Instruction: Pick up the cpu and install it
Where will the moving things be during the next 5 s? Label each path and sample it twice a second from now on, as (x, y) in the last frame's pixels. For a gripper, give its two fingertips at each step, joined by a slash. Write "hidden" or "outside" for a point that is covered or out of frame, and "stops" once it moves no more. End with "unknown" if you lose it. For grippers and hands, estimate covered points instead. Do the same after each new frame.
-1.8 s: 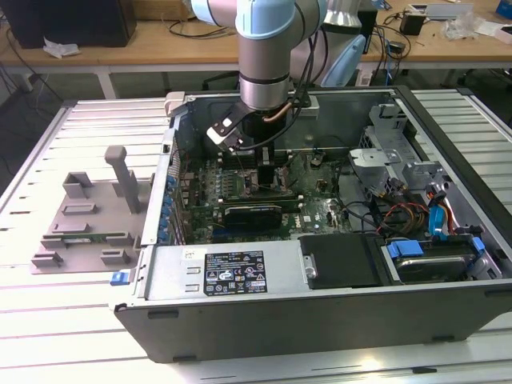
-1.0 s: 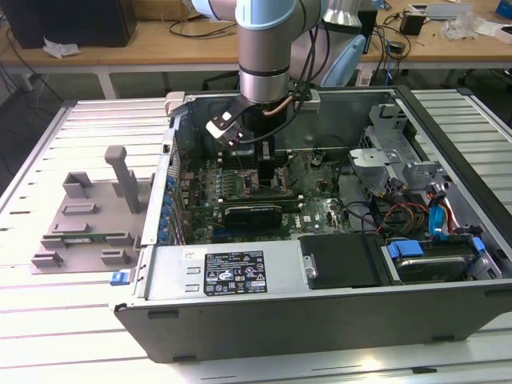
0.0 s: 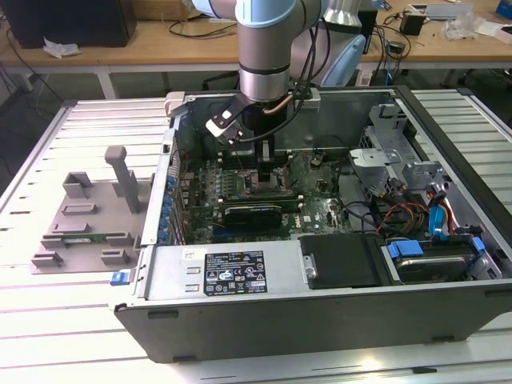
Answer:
gripper: (264, 182)/(263, 174) (263, 178)/(263, 178) (263, 178)/(263, 178) (263, 179)/(263, 179) (264, 180)/(264, 180) (264, 181)/(264, 181) (264, 181)/(264, 181) (264, 182)/(264, 181) (264, 179)/(264, 179) (264, 174)/(264, 174) (265, 164)/(265, 164)

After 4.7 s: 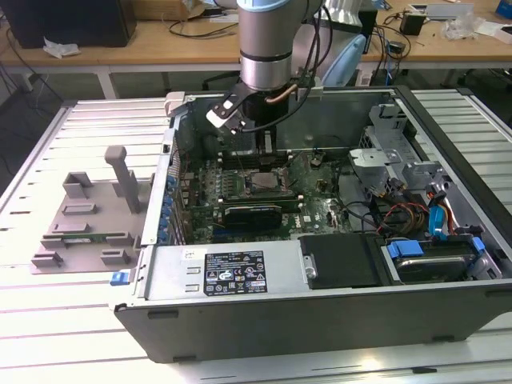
gripper: (265, 170)/(265, 169) (265, 159)/(265, 159) (265, 158)/(265, 157) (265, 157)/(265, 157) (265, 157)/(265, 157) (265, 157)/(265, 157) (265, 157)/(265, 157) (265, 155)/(265, 155) (269, 154)/(269, 154) (276, 154)/(276, 154) (287, 154)/(287, 154)

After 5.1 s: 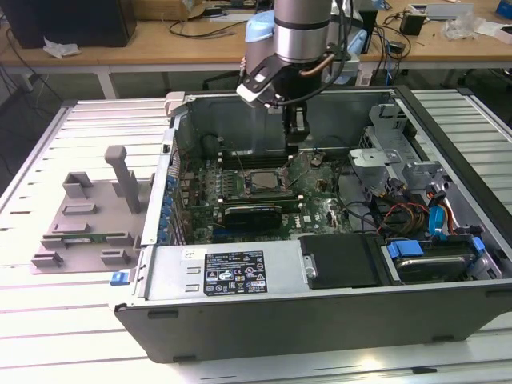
metal CPU socket retention plate: (297, 169) (297, 169) (297, 169) (297, 169) (297, 169) (296, 168) (293, 168) (289, 167) (286, 166) stops
gripper: (289, 154)/(289, 154) (300, 154)/(300, 154) (314, 153)/(314, 153) (316, 155)/(316, 154) (315, 161)/(315, 161) (314, 164)/(314, 164) (309, 164)/(309, 164) (304, 164)/(304, 164) (298, 164)/(298, 163) (296, 164)/(296, 163) (291, 164)/(291, 164)

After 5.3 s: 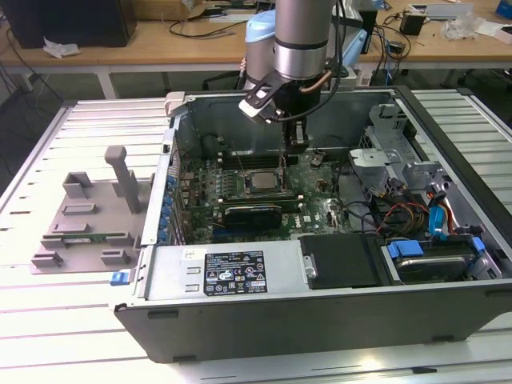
metal CPU socket retention plate: (281, 166) (274, 171) (266, 177) stops
gripper: (290, 164)/(290, 164) (289, 164)/(289, 164) (284, 164)/(284, 164) (278, 168)/(278, 168) (271, 171)/(271, 171) (268, 176)/(268, 176) stops

